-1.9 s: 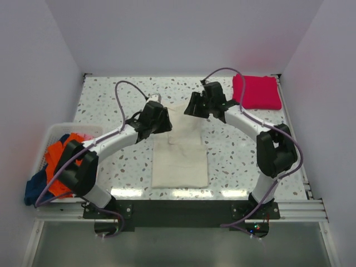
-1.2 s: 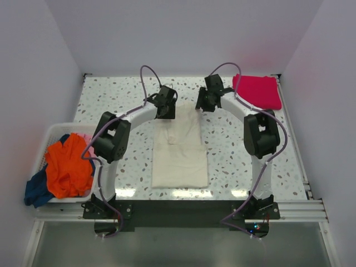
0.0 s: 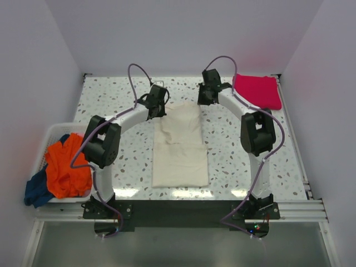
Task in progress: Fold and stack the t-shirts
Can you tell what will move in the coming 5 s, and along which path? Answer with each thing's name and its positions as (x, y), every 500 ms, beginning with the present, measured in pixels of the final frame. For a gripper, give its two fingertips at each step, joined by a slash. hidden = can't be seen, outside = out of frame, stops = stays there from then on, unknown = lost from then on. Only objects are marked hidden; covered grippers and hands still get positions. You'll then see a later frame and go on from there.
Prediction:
robot's left gripper: (160, 113)/(160, 113) (157, 113)/(157, 113) (156, 113)/(156, 113) (154, 116)/(154, 116) (149, 115)/(158, 114) (177, 92)/(187, 95) (187, 103)/(194, 105) (191, 100)/(193, 101) (190, 100)/(195, 101) (191, 102)/(195, 104) (191, 104)/(194, 105)
robot's right gripper: (200, 103)/(200, 103) (195, 103)/(196, 103) (188, 100)/(192, 100) (194, 101)/(201, 101) (195, 108)/(200, 109) (194, 115)/(197, 116) stops

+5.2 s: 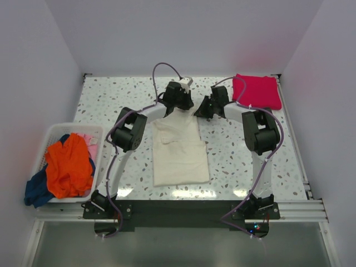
robot's left gripper: (192, 104)/(193, 104) (188, 102)/(188, 102) (187, 99)/(192, 100) (188, 100)/(193, 101) (188, 102)/(192, 103) (189, 103)/(192, 104) (190, 105)/(190, 105) (184, 103)/(184, 103) (183, 102)/(183, 102) (180, 92)/(185, 92) (172, 100)/(174, 99)
robot's right gripper: (195, 115)/(196, 115) (195, 115)/(196, 115) (195, 115)/(196, 115) (194, 115)/(195, 115) (194, 114)/(195, 115) (193, 114)/(194, 114) (193, 114)/(194, 114) (194, 114)/(195, 114) (197, 115)/(198, 115) (200, 110)/(203, 113) (204, 106)/(209, 109)

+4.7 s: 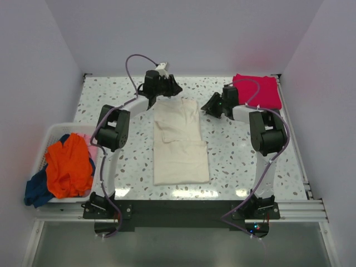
cream t-shirt: (180, 144) (180, 144) (180, 144) (180, 144) (184, 140) (183, 137) stops
robot's left gripper: (176, 89)/(182, 89) (178, 114)/(180, 114) (190, 141)/(191, 141) (186, 149)/(187, 149) (190, 145)/(191, 145) (181, 130)/(185, 130) (168, 136)/(172, 135) (176, 138)/(178, 138) (174, 135)/(175, 135) stops
robot's right gripper: (202, 109)/(206, 112) (203, 104)/(208, 106) (195, 104)/(201, 106) (196, 103)/(197, 104) (200, 98)/(200, 98) (196, 89)/(211, 92) (207, 111)/(219, 116) (191, 129)/(195, 130) (197, 131)/(199, 131) (198, 125)/(201, 126) (186, 133)/(188, 133)

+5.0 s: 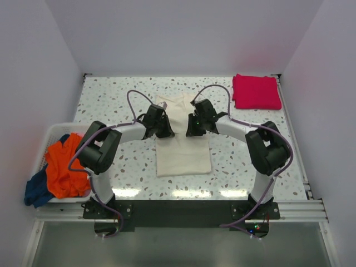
robot's left gripper: (173, 135)/(173, 135) (172, 135)/(173, 135) (172, 135)/(173, 134) (171, 130)/(175, 129) (154, 151)/(161, 149) (150, 172)/(157, 169) (154, 176)/(160, 174) (158, 175)/(162, 173) (160, 178)/(160, 178) (161, 179)/(161, 179) (162, 154)/(162, 154)
robot's right gripper: (187, 135)/(189, 135) (193, 135)/(195, 135) (204, 134)/(206, 134) (209, 131)/(212, 132) (214, 156)/(217, 157) (209, 167)/(214, 169) (207, 168)/(211, 171) (206, 169)/(209, 171) (209, 173)/(209, 173) (215, 178)/(215, 178) (212, 153)/(212, 153)

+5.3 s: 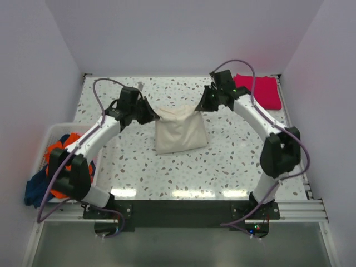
cream t-shirt: (180, 129) (180, 124) (179, 121) (179, 121) (181, 122) (181, 122) (181, 122) (182, 122) (192, 119) (205, 110) (218, 100)
robot's left gripper: (159, 118)/(159, 118) (149, 105)/(160, 98) (159, 98)/(164, 96) (184, 127)/(187, 127) (184, 132)/(187, 131) (184, 131)/(188, 131) (184, 132)/(188, 132) (184, 129)/(188, 129) (178, 114)/(183, 114) (172, 116)/(177, 116) (162, 121)/(167, 121)
robot's right gripper: (198, 109)/(198, 109) (199, 101)/(206, 104) (198, 108)/(207, 109) (202, 128)/(208, 128) (205, 130)/(210, 131) (200, 119)/(208, 122) (195, 119)/(202, 122) (200, 122)/(200, 122) (209, 118)/(210, 118) (222, 104)/(222, 104) (233, 88)/(233, 88)

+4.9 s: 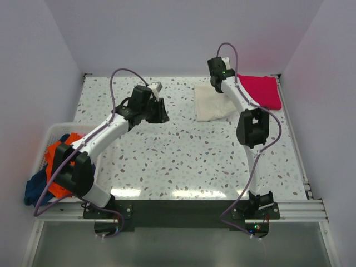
cream t-shirt: (216, 102) (222, 94) (224, 94) (227, 93) (236, 86) (242, 82) (248, 85) (253, 87) (256, 88) stops
robot's left gripper: (164, 119)/(169, 119) (160, 122)/(165, 122) (161, 124)/(165, 125) (161, 128)/(166, 128) (162, 129)/(166, 129) (162, 128)/(166, 129) (162, 129)/(166, 129) (163, 132)/(167, 132) (163, 132)/(169, 132) (161, 124)/(167, 125) (153, 130)/(160, 131)
robot's right gripper: (230, 90)/(231, 90) (237, 82)/(238, 82) (240, 83)/(240, 83) (242, 82)/(242, 82) (250, 73)/(250, 73) (253, 69)/(253, 69) (261, 65)/(262, 65) (269, 72)/(269, 72) (260, 79)/(278, 78) (230, 78)/(249, 78) (208, 125)/(227, 125)

